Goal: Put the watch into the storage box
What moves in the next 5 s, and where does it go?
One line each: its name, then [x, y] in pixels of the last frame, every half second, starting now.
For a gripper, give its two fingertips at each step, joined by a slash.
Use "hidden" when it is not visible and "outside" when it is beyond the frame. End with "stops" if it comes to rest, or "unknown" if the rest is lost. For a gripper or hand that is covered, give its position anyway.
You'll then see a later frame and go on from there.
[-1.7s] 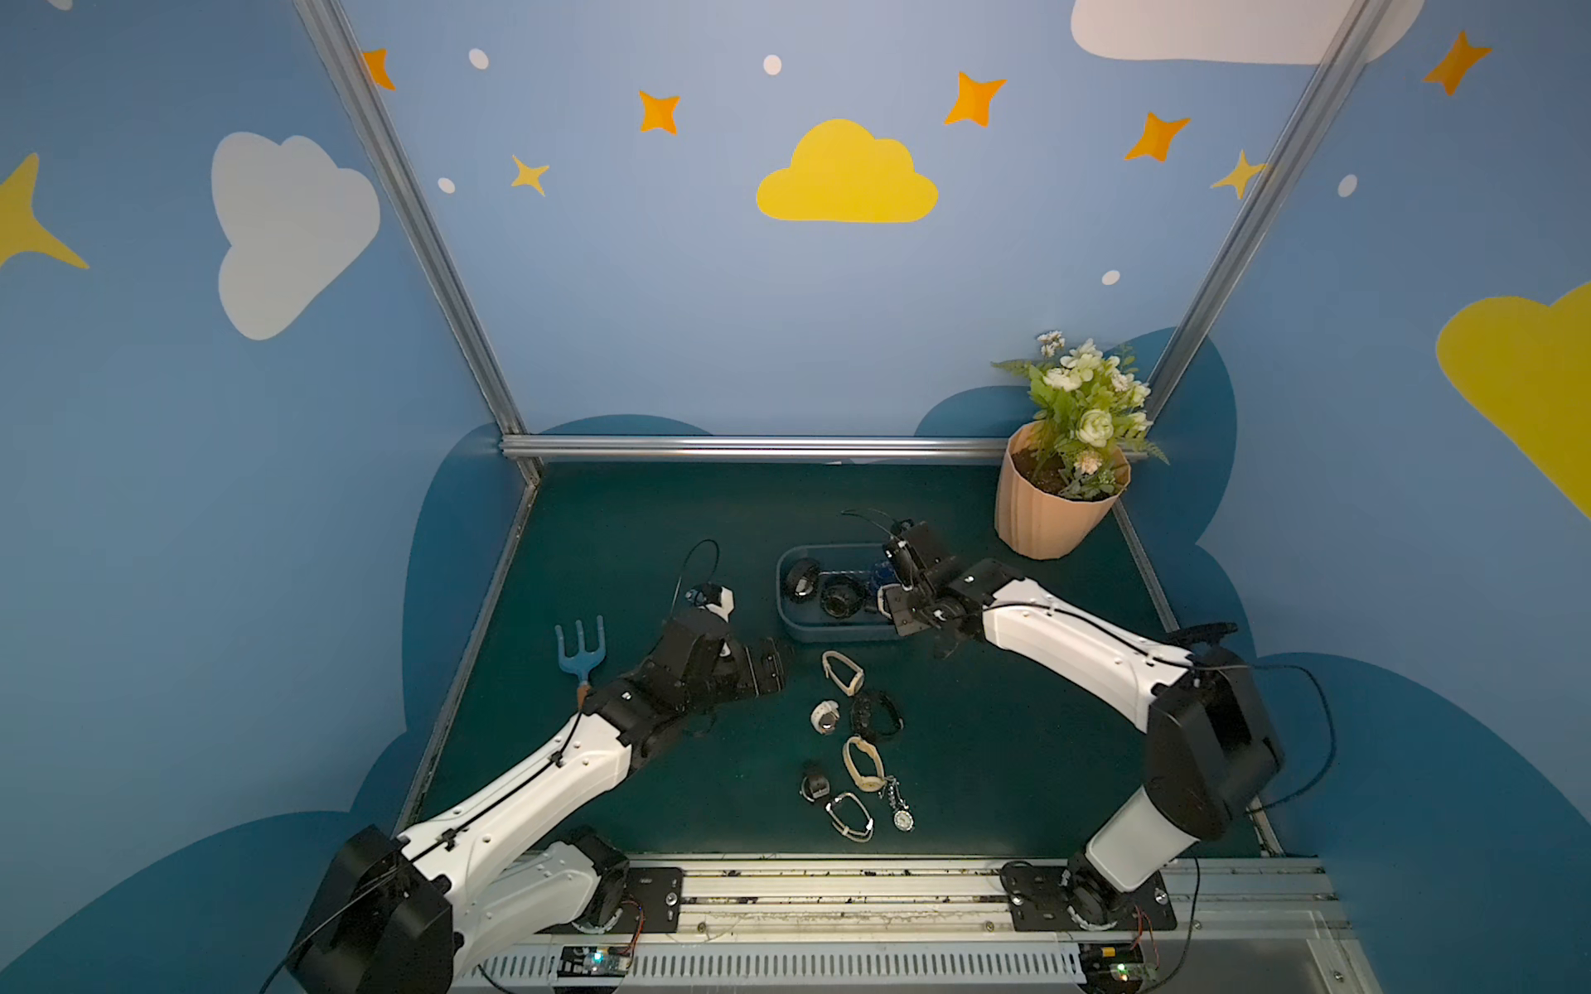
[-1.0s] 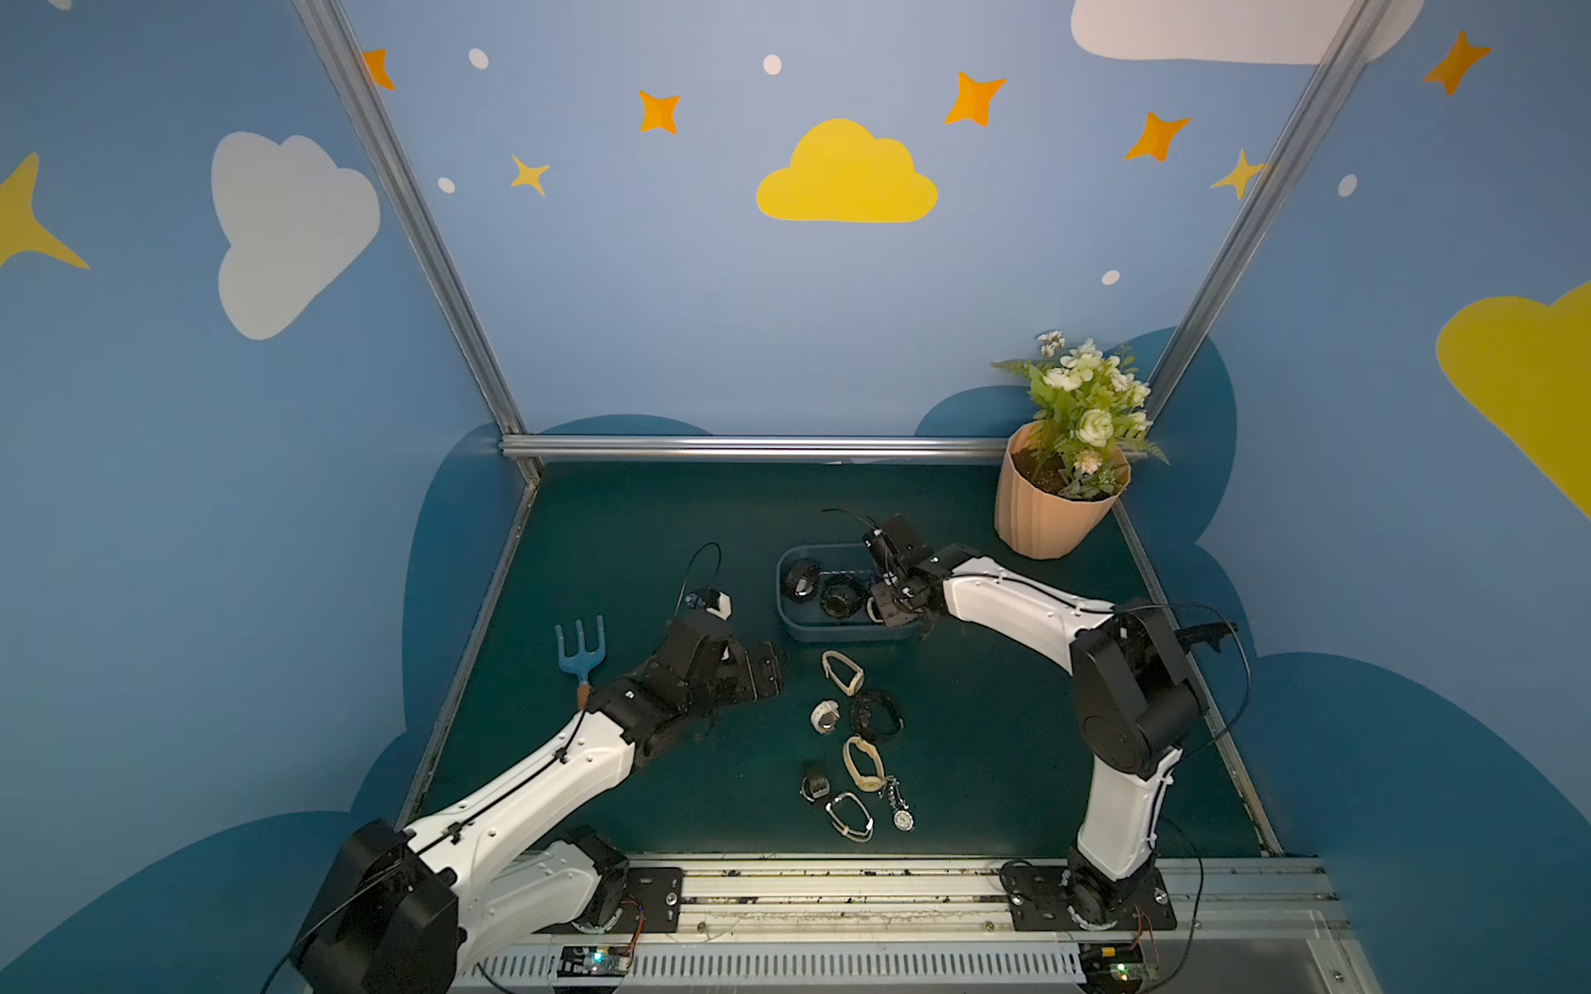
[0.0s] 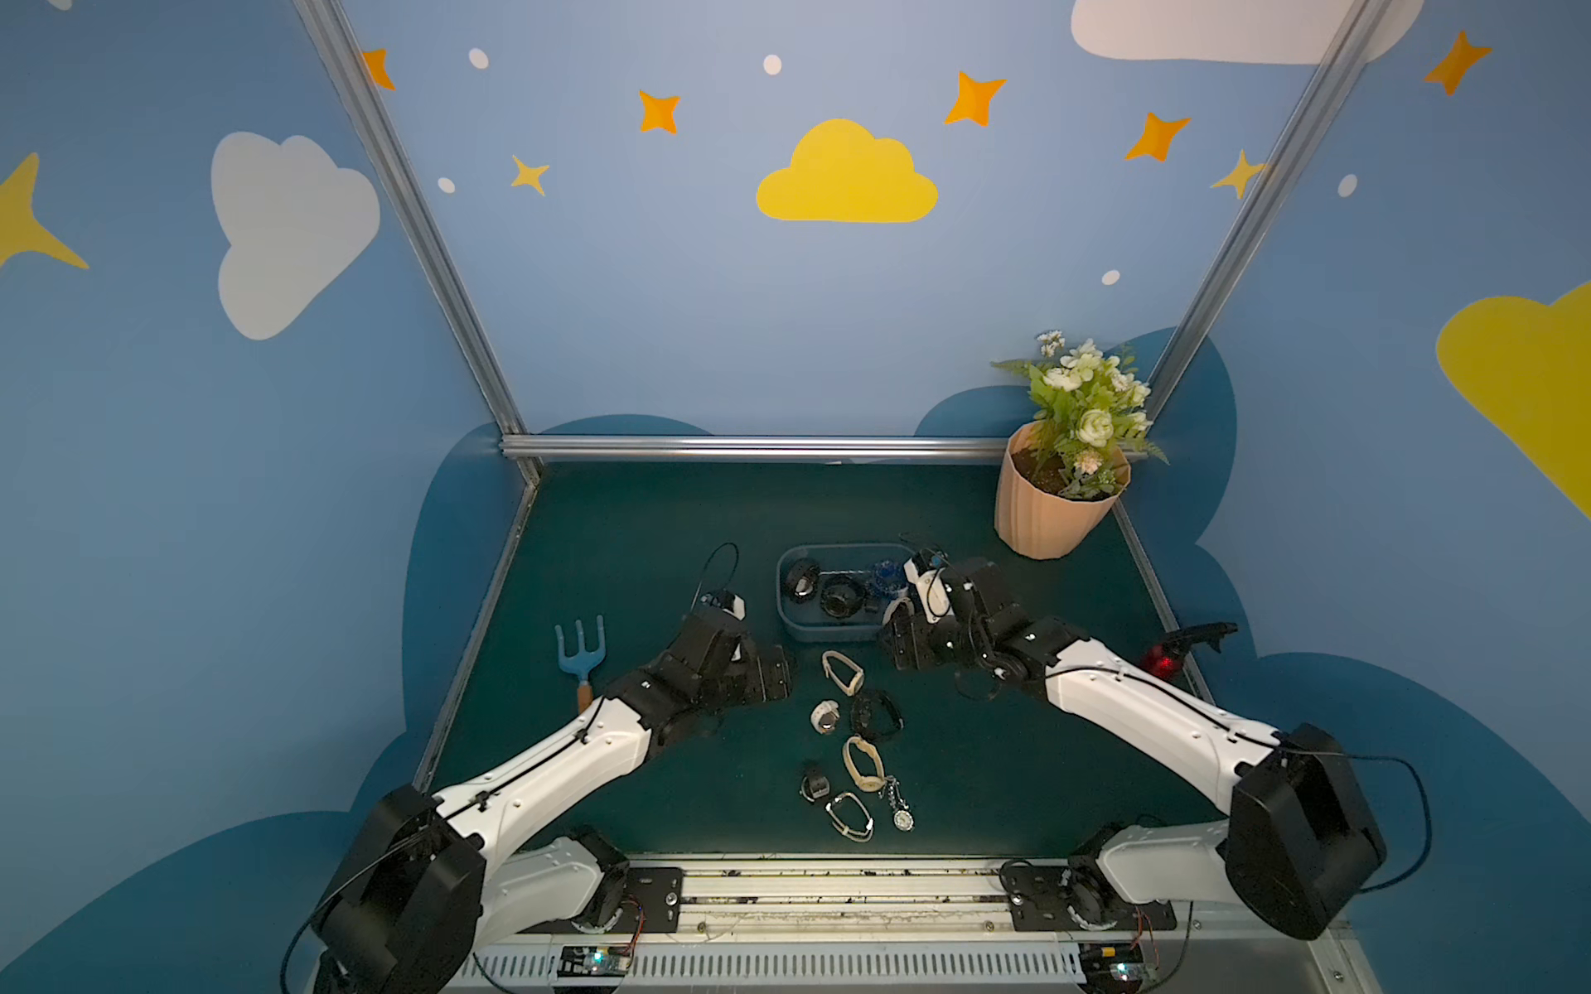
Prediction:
white round watch: [825, 716] [825, 716] [825, 716] [827, 716] [823, 704] [819, 652] [840, 599] [855, 576] stops
left gripper: [786, 651]/[793, 693] [809, 688]/[807, 729] [827, 700]/[820, 739] [834, 704]/[828, 730] [829, 697]/[826, 714] [820, 649]/[820, 667] [840, 596]/[840, 613] [856, 568]/[856, 587] [865, 556]/[866, 588] [874, 525]/[878, 563] [815, 587]/[823, 628]

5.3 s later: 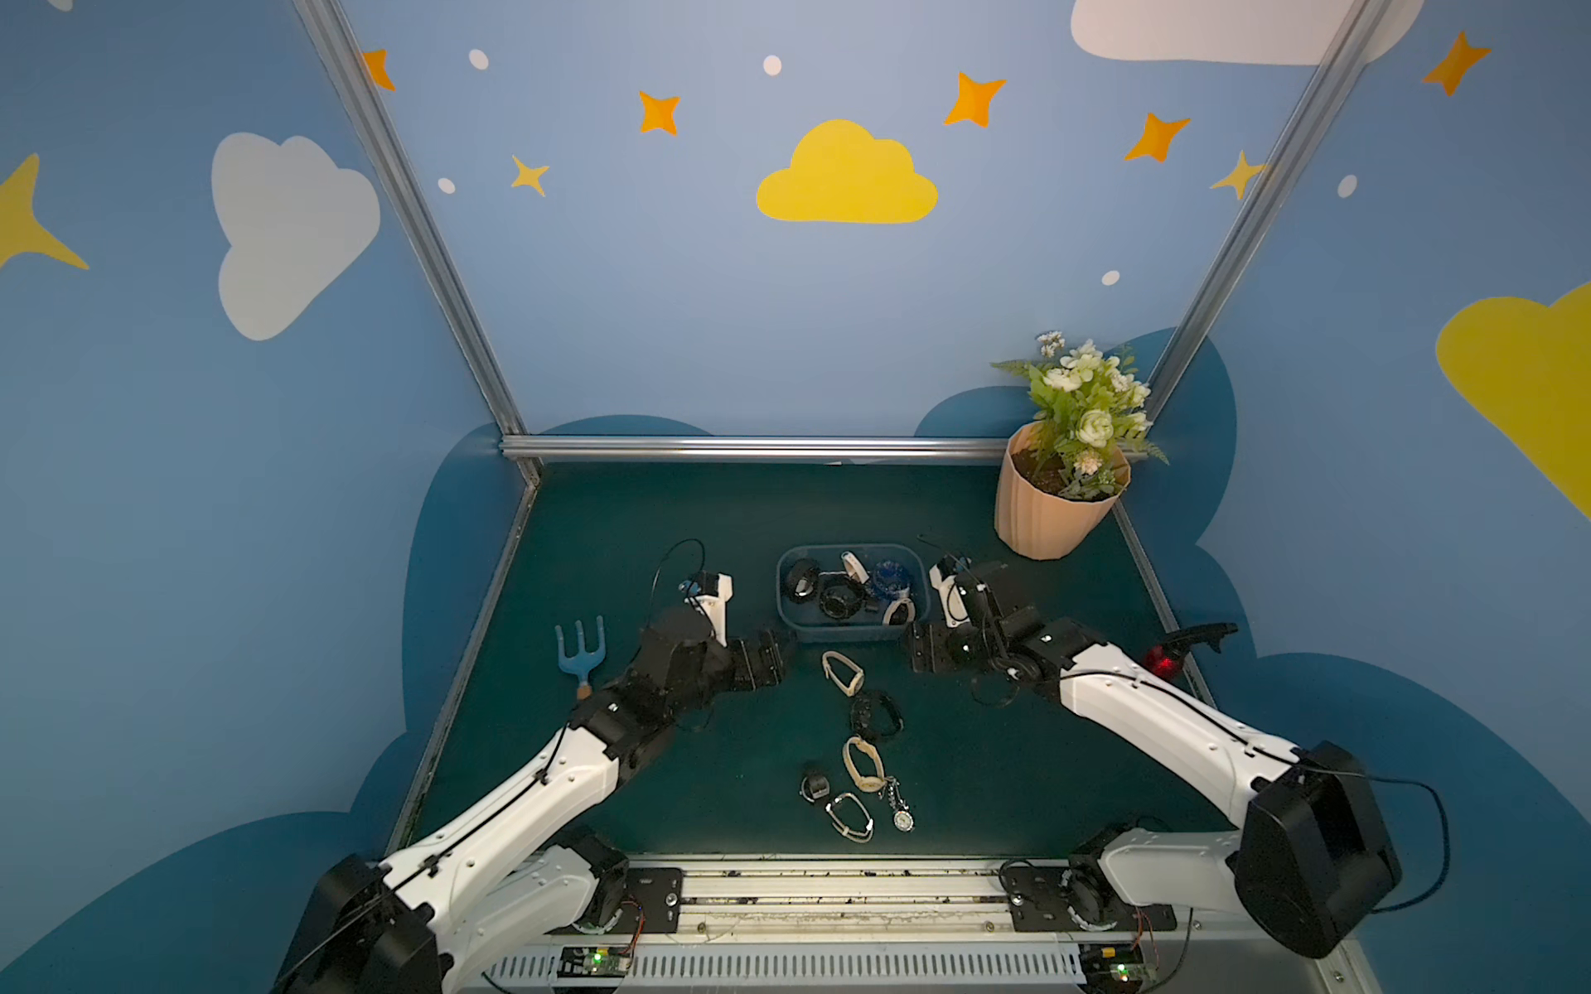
large black watch: [875, 716] [875, 716] [875, 716] [875, 716] [883, 697] [889, 625] [885, 596] stops
left gripper: [773, 636]/[783, 678] [765, 638]/[775, 681] [761, 634]/[773, 678] [764, 636]/[776, 678] [767, 636]/[777, 678] [768, 638]/[778, 680] [763, 641]/[775, 684] [760, 644]/[771, 688] [767, 643]/[777, 687] [789, 640]/[797, 682] [822, 639]/[823, 679]
right gripper: [910, 629]/[912, 671] [902, 661]/[904, 703] [889, 691]/[894, 731] [881, 701]/[887, 733] [896, 692]/[899, 709] [899, 620]/[903, 636] [892, 590]/[898, 605] [884, 587]/[892, 606] [885, 585]/[896, 620] [896, 624]/[902, 666] [886, 646]/[896, 686]

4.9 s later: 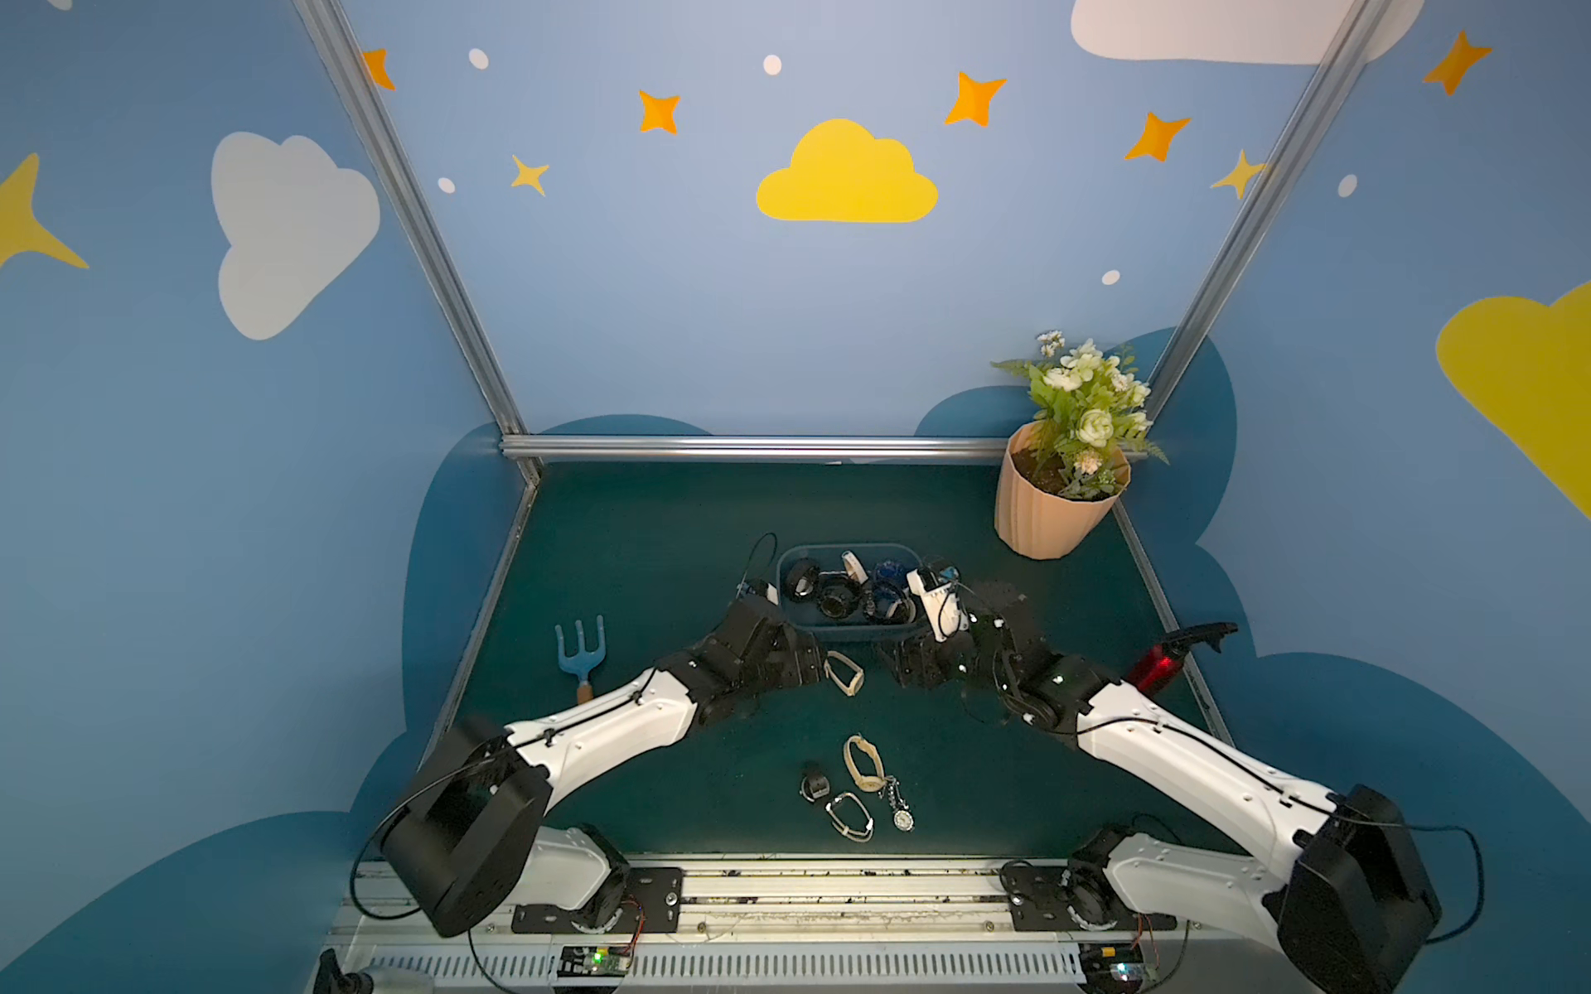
cream strap watch: [843, 671] [843, 671] [843, 671] [843, 672] [841, 676] [833, 664] [831, 620] [837, 590] [829, 599] [818, 614] [818, 614]
left gripper: [818, 639]/[820, 678] [833, 641]/[830, 681] [844, 647]/[834, 683] [849, 654]/[838, 682] [842, 660]/[835, 673] [829, 645]/[824, 659] [833, 599]/[825, 614] [843, 572]/[836, 588] [844, 571]/[836, 598] [812, 560]/[823, 602] [771, 621]/[783, 664]

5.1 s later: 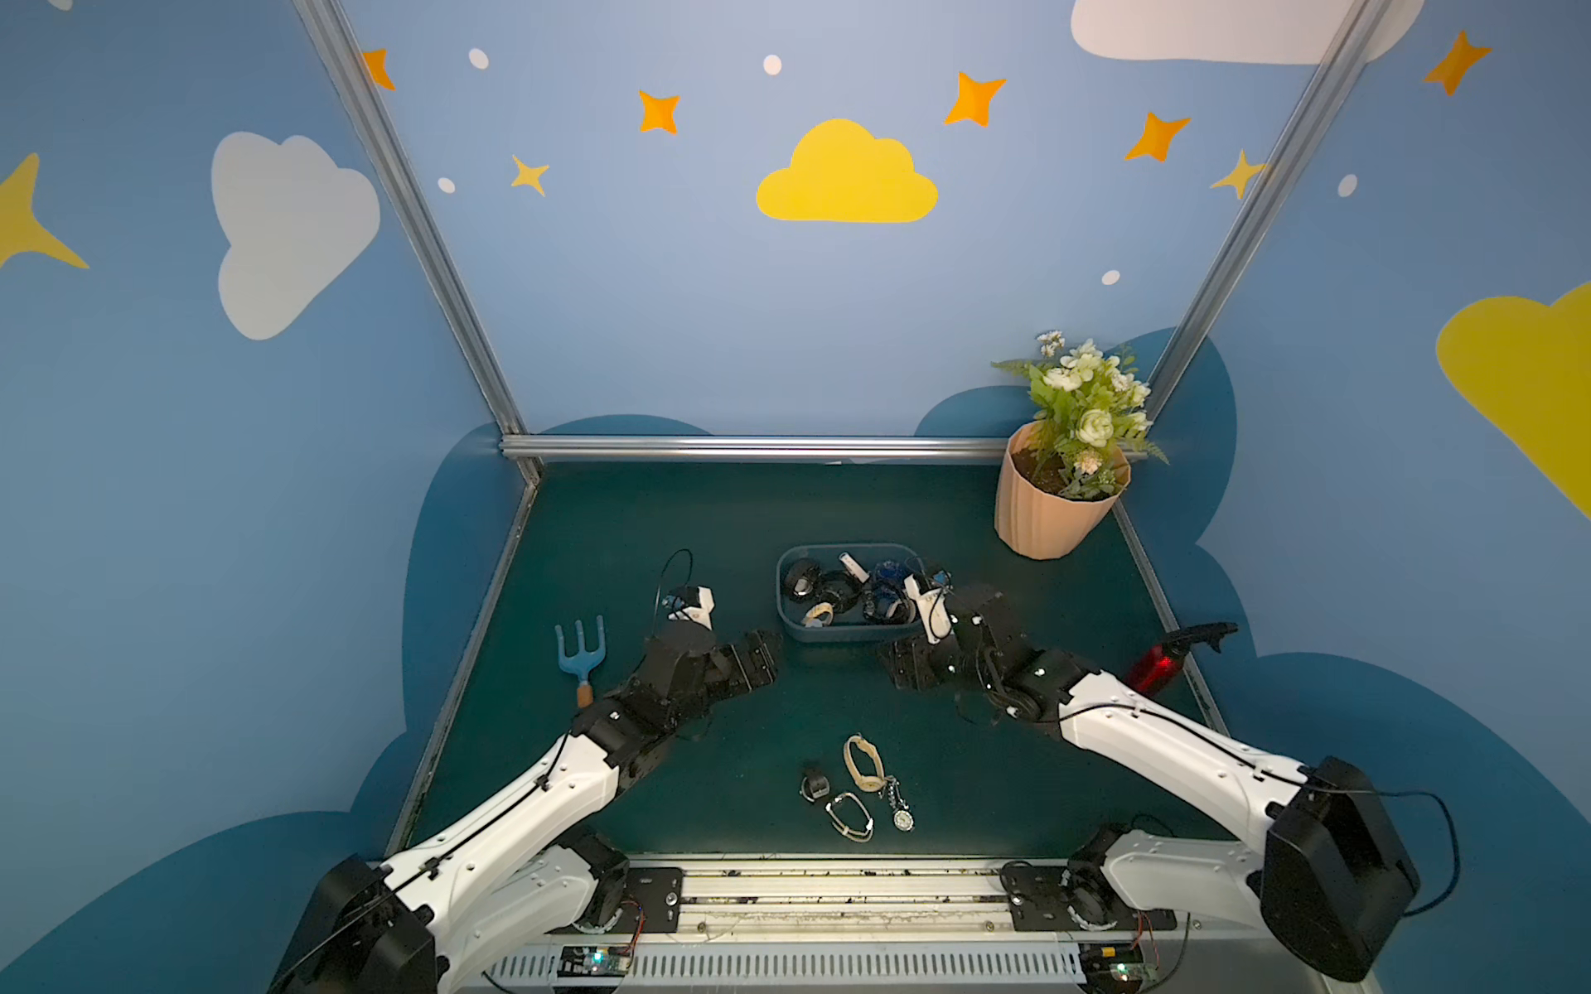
tan strap watch: [863, 763] [863, 763] [863, 763] [862, 760] [861, 730] [866, 650] [870, 636] [873, 617] [855, 607] [839, 604] [838, 614]
silver chain watch: [900, 803] [900, 803] [900, 803] [899, 802] [892, 787] [867, 690] [863, 667] stops
left gripper: [763, 634]/[776, 676] [768, 636]/[781, 678] [768, 636]/[780, 678] [765, 636]/[778, 678] [763, 637]/[776, 679] [763, 640]/[776, 683] [765, 639]/[776, 683] [767, 645]/[777, 687] [758, 655]/[771, 698] [752, 665]/[767, 708] [776, 704]/[784, 748]
right gripper: [883, 644]/[892, 686] [895, 708]/[905, 750] [872, 742]/[887, 780] [867, 746]/[881, 776] [866, 725]/[873, 740] [871, 649]/[877, 664] [875, 634]/[880, 649] [877, 610]/[883, 626] [857, 585]/[865, 608] [842, 556]/[853, 590] [861, 566]/[871, 609]

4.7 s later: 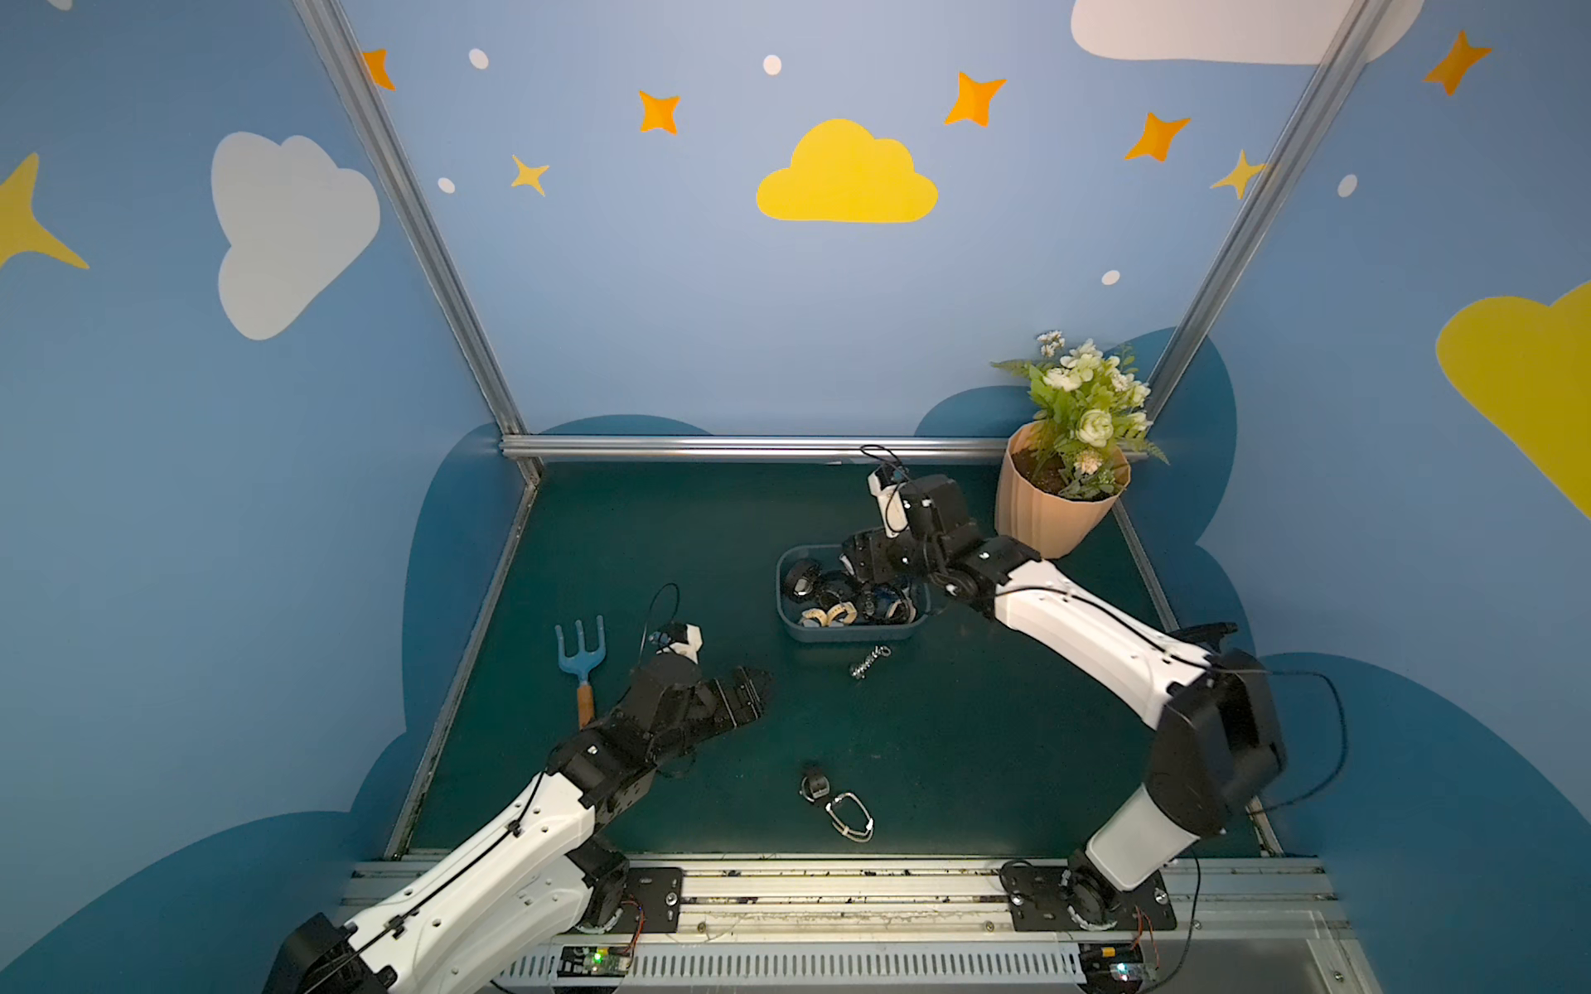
small black watch: [815, 783] [815, 783] [815, 783] [818, 782] [822, 780] [821, 780] [821, 780] [830, 777] [846, 691] [866, 607] [886, 577]
left gripper: [753, 668]/[768, 713] [790, 727]/[795, 771] [817, 764]/[814, 806] [824, 763]/[821, 806] [824, 760]/[822, 802] [821, 758]/[820, 800] [819, 756]/[818, 798] [832, 763]/[832, 787] [848, 681]/[848, 699] [870, 596]/[868, 613] [895, 560]/[886, 582]
right gripper: [845, 539]/[858, 581] [872, 584]/[879, 627] [888, 611]/[893, 654] [891, 611]/[896, 654] [892, 611]/[897, 654] [891, 611]/[896, 654] [890, 611]/[895, 654] [890, 611]/[895, 654] [904, 620]/[909, 664] [921, 631]/[927, 676] [932, 637]/[938, 682]

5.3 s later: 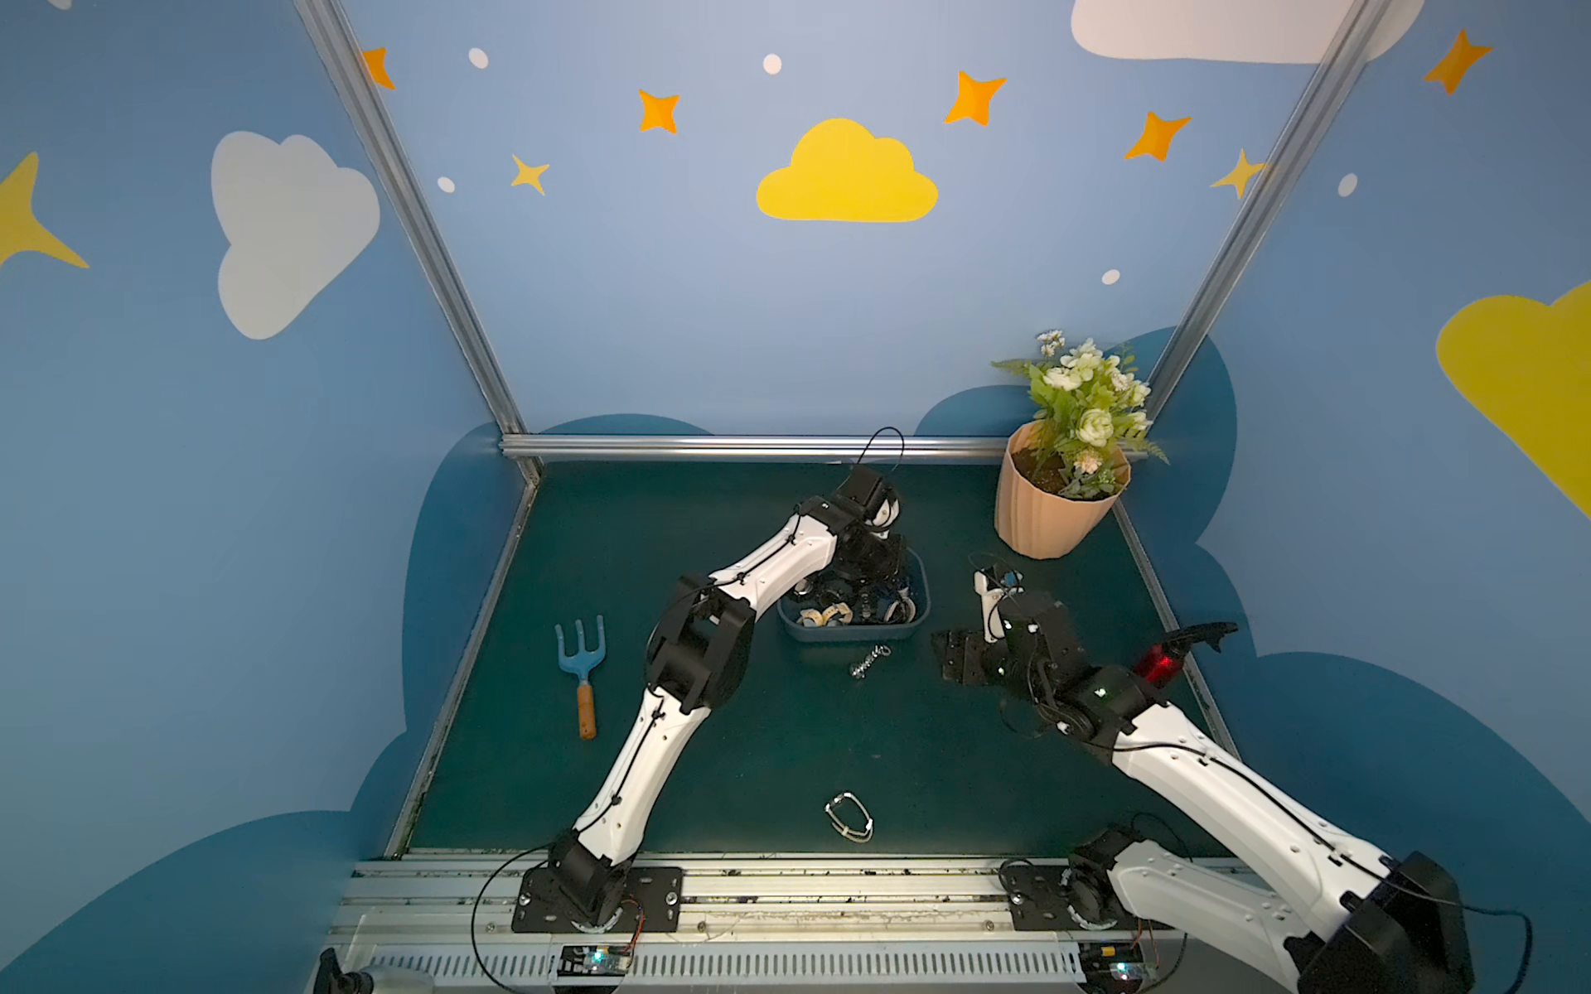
left gripper: [907, 557]/[892, 586] [927, 524]/[925, 559] [873, 547]/[873, 590] [791, 641]/[795, 686] [759, 669]/[766, 716] [754, 674]/[761, 723] [751, 676]/[758, 726] stops
right gripper: [935, 634]/[940, 681] [935, 634]/[940, 681] [935, 634]/[938, 679] [905, 640]/[905, 682] [875, 644]/[876, 681] [867, 645]/[868, 678] [862, 650]/[864, 674] [866, 653]/[868, 666] [880, 646]/[883, 661] [838, 594]/[843, 609] [833, 577]/[838, 594]

